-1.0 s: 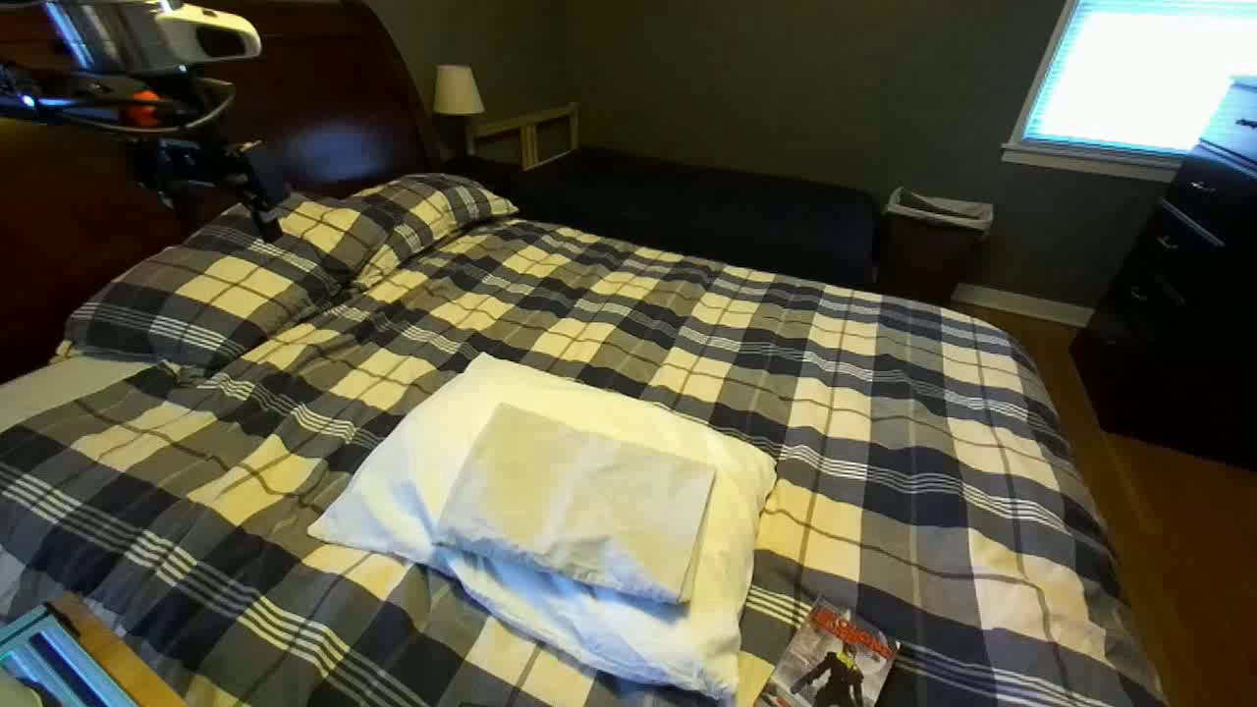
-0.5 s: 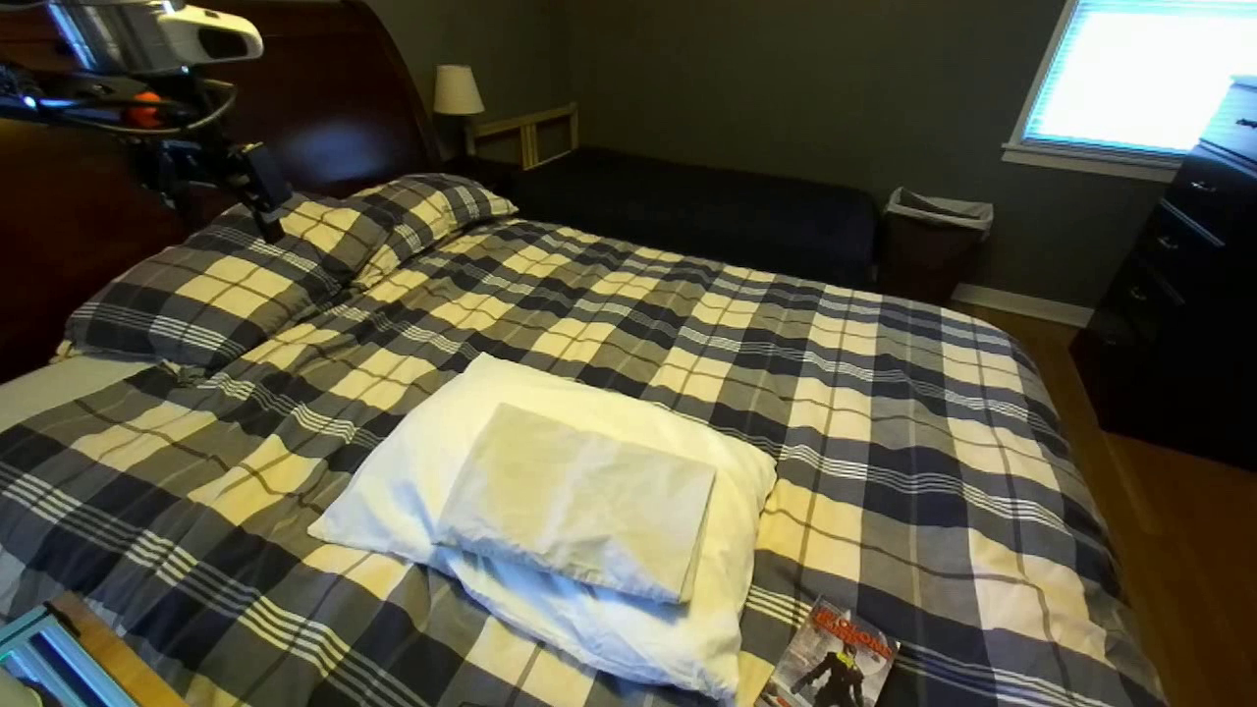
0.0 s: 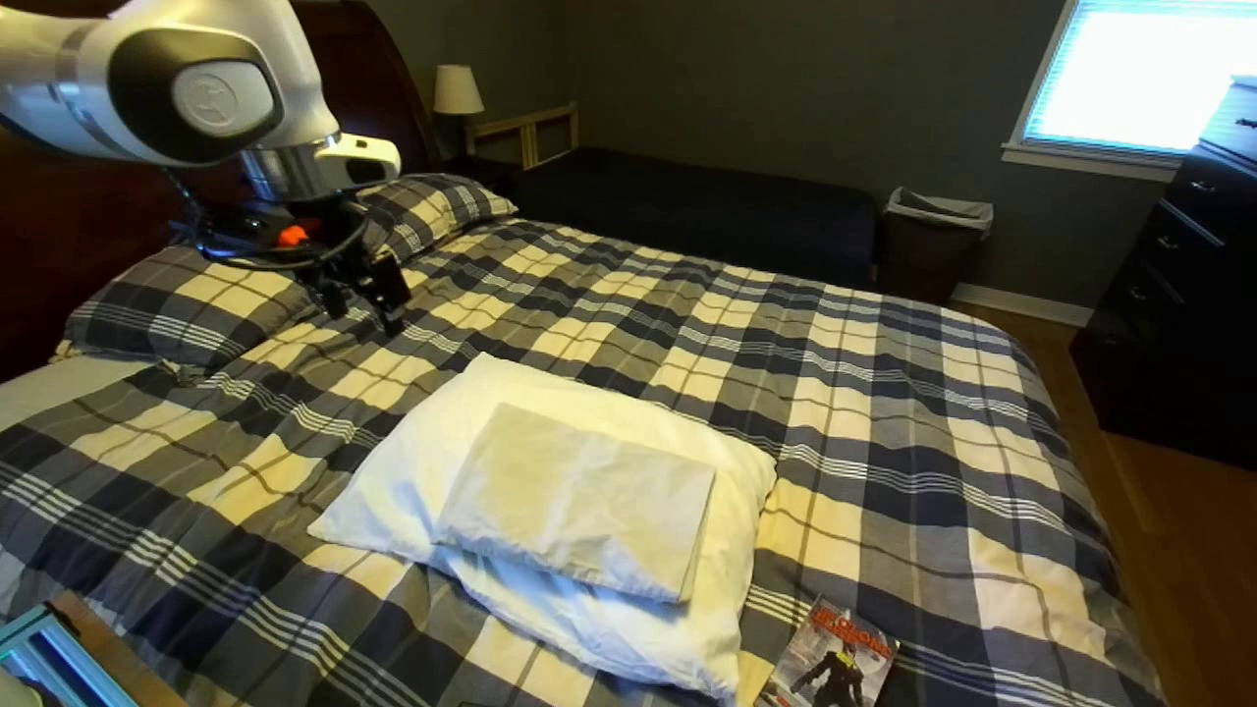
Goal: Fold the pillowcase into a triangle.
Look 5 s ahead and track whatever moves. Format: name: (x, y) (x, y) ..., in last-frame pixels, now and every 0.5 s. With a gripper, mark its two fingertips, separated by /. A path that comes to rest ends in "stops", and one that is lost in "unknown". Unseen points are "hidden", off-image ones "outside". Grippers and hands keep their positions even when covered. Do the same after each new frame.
gripper: (393, 329)/(340, 314) (451, 388)/(408, 370) (500, 401)/(465, 383) (518, 400)/(486, 385) (521, 403)/(491, 391) (524, 406)/(495, 395) (518, 417)/(504, 411) (516, 417)/(515, 416) (534, 420)/(534, 419) (542, 442)/(541, 442) (543, 442)/(542, 441)

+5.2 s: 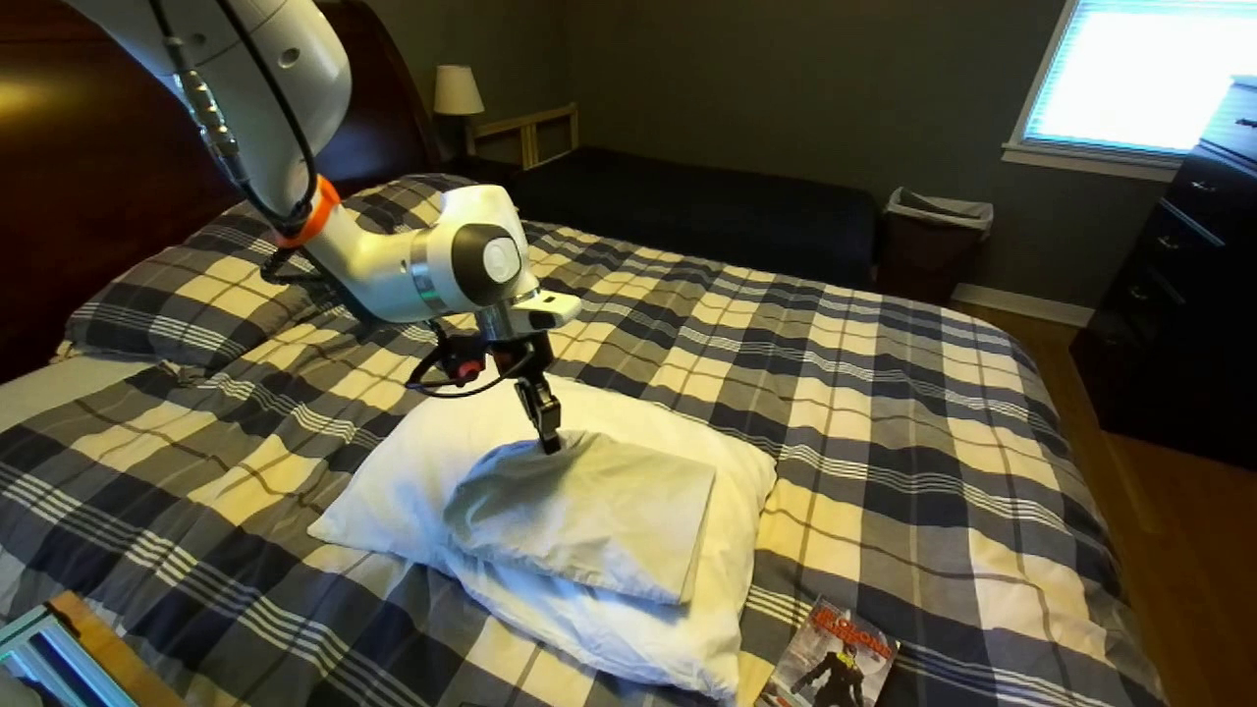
light beige pillowcase: (585, 511) (591, 518) (596, 523) (601, 529) (609, 540) (613, 546) (618, 553) stops
gripper: (554, 449)/(553, 448) (583, 478)/(582, 477) (611, 501)/(610, 500) (630, 529)/(629, 528) (657, 560)/(656, 559) (664, 579)/(664, 577) (679, 585)/(679, 583) (687, 589)/(686, 586) (698, 597)/(692, 564) (700, 567)/(688, 513) (692, 540)/(672, 486)

